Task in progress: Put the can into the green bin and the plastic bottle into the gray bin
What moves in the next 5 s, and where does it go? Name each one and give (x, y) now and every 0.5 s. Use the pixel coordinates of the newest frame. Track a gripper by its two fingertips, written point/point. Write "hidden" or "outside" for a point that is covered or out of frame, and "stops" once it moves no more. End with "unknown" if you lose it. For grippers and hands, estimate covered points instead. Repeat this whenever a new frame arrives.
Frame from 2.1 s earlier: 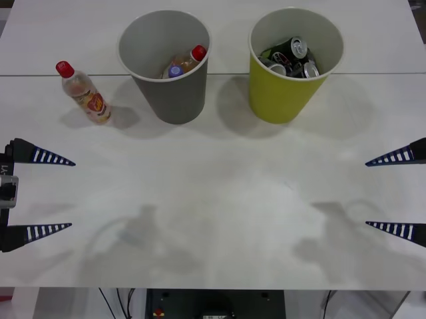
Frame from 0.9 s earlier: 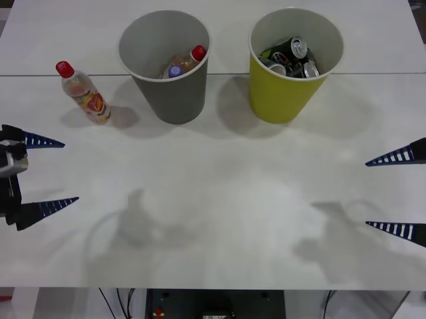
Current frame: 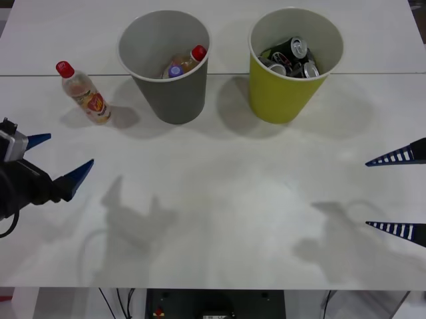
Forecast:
clear plastic bottle with red cap and fruit label: (85, 95) (85, 95) (85, 95) (85, 95) (85, 95) (85, 95) (86, 95) (87, 94) (83, 96) (74, 101) (66, 106)
robot's left gripper: (89, 162)/(49, 139) (87, 147)/(46, 132) (84, 135)/(42, 128) (86, 126)/(45, 122) (95, 115)/(56, 112) (103, 105)/(65, 100) (106, 97)/(68, 93) (107, 94)/(75, 91) (95, 92)/(86, 92) (93, 95)/(84, 94) (75, 109)/(66, 106)

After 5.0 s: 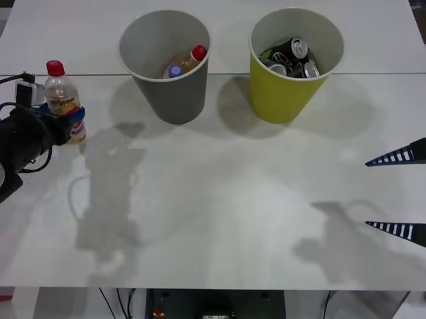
clear plastic bottle with red cap and fruit label: (66, 106) (58, 109) (49, 86) (59, 47) (103, 2) (130, 19) (156, 37) (167, 44) stops
robot's left gripper: (75, 109)/(66, 106) (72, 119)/(63, 115) (62, 98)/(54, 91) (74, 55)/(67, 48) (120, 2)/outside outside (173, 8)/outside (136, 38)/(110, 10) (84, 92)/(71, 51) (48, 159)/(44, 105) (32, 210)/(39, 152)

